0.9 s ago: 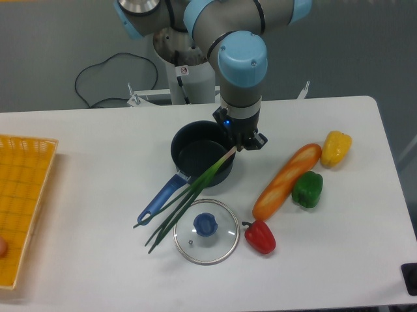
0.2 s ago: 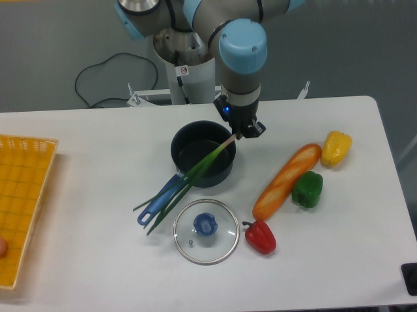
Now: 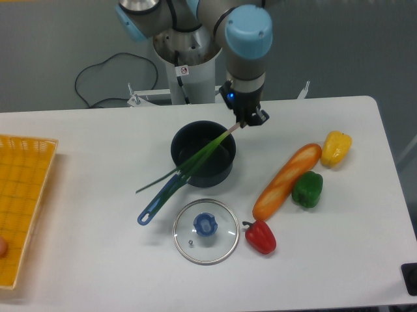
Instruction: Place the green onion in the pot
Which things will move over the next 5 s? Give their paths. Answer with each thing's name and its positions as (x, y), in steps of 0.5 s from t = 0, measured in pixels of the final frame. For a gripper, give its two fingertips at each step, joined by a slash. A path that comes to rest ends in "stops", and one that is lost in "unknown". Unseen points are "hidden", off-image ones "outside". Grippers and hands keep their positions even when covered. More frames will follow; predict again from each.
green onion: (192, 164) (201, 146) (214, 134) (220, 133) (225, 131) (230, 130) (231, 133) (231, 140) (228, 148) stops
gripper: (240, 125)/(240, 125) (255, 109)/(255, 109) (276, 96)/(276, 96) (285, 90)/(285, 90) (285, 94)/(285, 94) (288, 94)/(288, 94) (287, 97)/(287, 97) (280, 107)/(280, 107) (275, 116)/(275, 116) (281, 112)/(281, 111) (280, 115)/(279, 114)

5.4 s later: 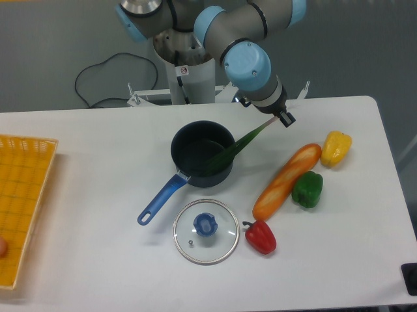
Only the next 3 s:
gripper: (282, 118)/(277, 113) (284, 120)/(275, 111) (285, 121)/(274, 110) (290, 129)/(268, 106) (291, 133)/(268, 110) (284, 147)/(259, 124) (287, 147)/(261, 123)

